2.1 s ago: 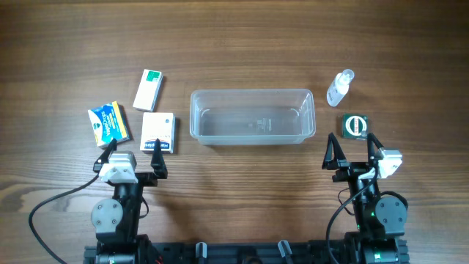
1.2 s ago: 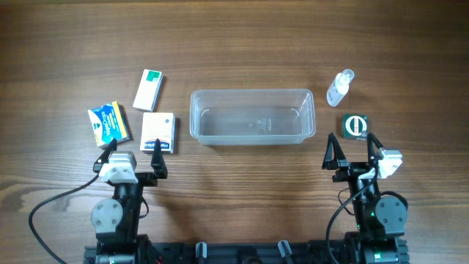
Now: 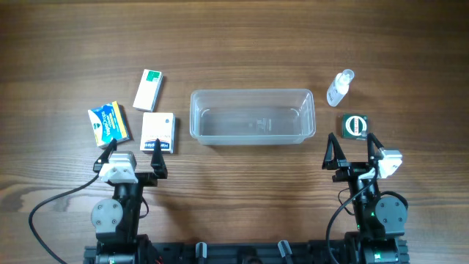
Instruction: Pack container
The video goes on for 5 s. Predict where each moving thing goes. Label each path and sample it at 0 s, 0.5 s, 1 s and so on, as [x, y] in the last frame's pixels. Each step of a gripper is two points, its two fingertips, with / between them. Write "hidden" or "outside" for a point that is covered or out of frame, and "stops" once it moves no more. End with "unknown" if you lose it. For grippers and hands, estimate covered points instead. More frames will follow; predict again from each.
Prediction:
robot's right gripper: [333, 135]/[368, 135] [333, 135]/[368, 135] [333, 135]/[368, 134] [333, 135]/[368, 134] [332, 135]/[367, 135] [337, 123]/[375, 126] [344, 70]/[387, 75] [343, 64]/[386, 66] [330, 71]/[369, 73] [327, 80]/[363, 80] [325, 81]/[361, 81]

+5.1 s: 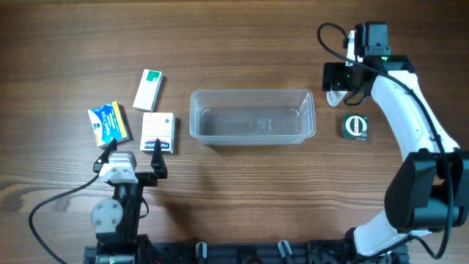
small white bottle: [340, 88] [340, 88] [340, 88] [340, 88] [340, 88] [340, 89] [331, 91] [305, 101] [297, 109] [301, 109] [301, 109]
robot's right gripper: [328, 80]/[361, 80] [327, 81]/[360, 82] [331, 82]/[354, 83] [335, 84]/[350, 85] [337, 84]/[347, 85] [345, 80]/[356, 81] [333, 90]/[344, 91] [300, 100]/[311, 99] [293, 105]/[304, 104] stops

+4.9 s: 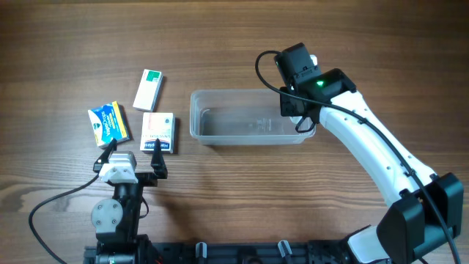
robot's right gripper: [295, 102]/[305, 101] [299, 106]/[309, 105] [300, 105]/[311, 105] [298, 109]/[308, 109] [294, 110]/[310, 110] [292, 110]/[312, 110] [292, 103]/[314, 103] [295, 99]/[319, 99] [317, 92]/[339, 96] [339, 96]/[340, 96] [332, 113]/[332, 113]

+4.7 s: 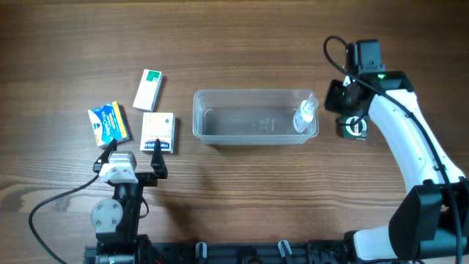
robot's right gripper: [337, 105]/[337, 105] [327, 112]/[327, 113] [321, 116]/[321, 116] [316, 116]/[316, 116] [313, 115]/[313, 115] [325, 115]/[336, 115] [343, 112]/[379, 115] [342, 112]/[378, 111] [339, 118]/[374, 117] [338, 124]/[372, 123] [336, 126]/[370, 124]

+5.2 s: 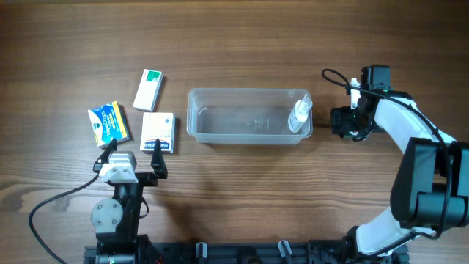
dark green box with white ring: [355, 127] [354, 127] [352, 119] [350, 110] [348, 101] [289, 100] [267, 111] [271, 116] [274, 118] [277, 118] [279, 118]
robot's right gripper: [336, 126]/[369, 124] [342, 126]/[362, 125] [344, 123]/[365, 125] [355, 109]/[378, 114] [342, 91]/[367, 96] [276, 90]/[299, 91] [255, 108]/[278, 107] [258, 112]/[279, 111] [265, 115]/[287, 114] [266, 114]/[288, 112] [269, 112]/[291, 111]

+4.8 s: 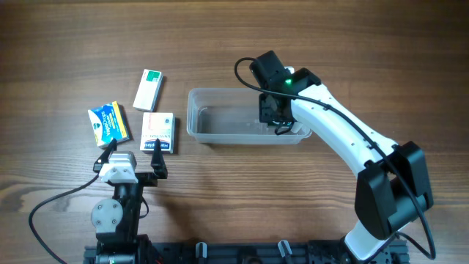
robot's right gripper: [269, 112]/[291, 111] [269, 112]/[291, 111] [270, 116]/[291, 115] [268, 117]/[293, 116] [267, 119]/[289, 117] [265, 120]/[267, 120] [261, 118]/[261, 117] [259, 124]/[259, 124] [259, 124]/[259, 124] [266, 118]/[266, 118] [265, 118]/[266, 118]

